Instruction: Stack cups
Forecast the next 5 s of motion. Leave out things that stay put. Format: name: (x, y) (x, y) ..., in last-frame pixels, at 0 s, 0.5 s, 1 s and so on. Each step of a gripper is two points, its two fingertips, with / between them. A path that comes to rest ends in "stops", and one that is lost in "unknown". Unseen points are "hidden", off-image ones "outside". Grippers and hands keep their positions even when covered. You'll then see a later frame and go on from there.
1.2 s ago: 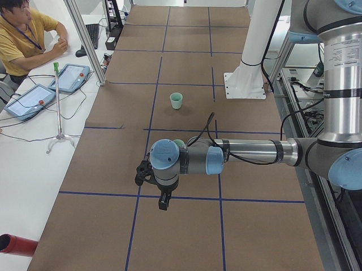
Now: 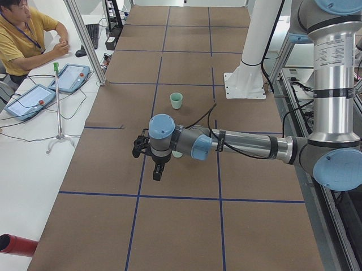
light green cup: (178, 148) (178, 148) (178, 148) (177, 145) (175, 140) (174, 134) (173, 117) (172, 100) (172, 91) (173, 94) (175, 98)
robot gripper: (157, 180)/(158, 177) (166, 162)/(167, 159) (170, 159)/(171, 156) (171, 154)/(173, 151) (173, 148)/(174, 144) (174, 140)/(175, 137) (174, 122)/(177, 118) (174, 103)/(178, 99) (174, 93)/(179, 89) (177, 95)/(181, 92) (179, 98)/(182, 95)

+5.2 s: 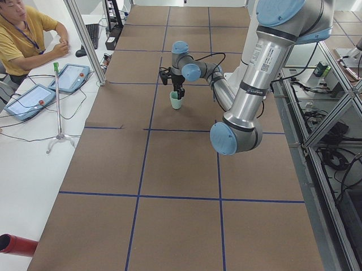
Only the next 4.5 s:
robot gripper: (179, 99)/(183, 95) (173, 131)/(176, 127) (167, 162)/(170, 159) (161, 194)/(164, 190) (169, 213)/(171, 210) (169, 212)/(171, 208) (170, 209)/(171, 205) stops

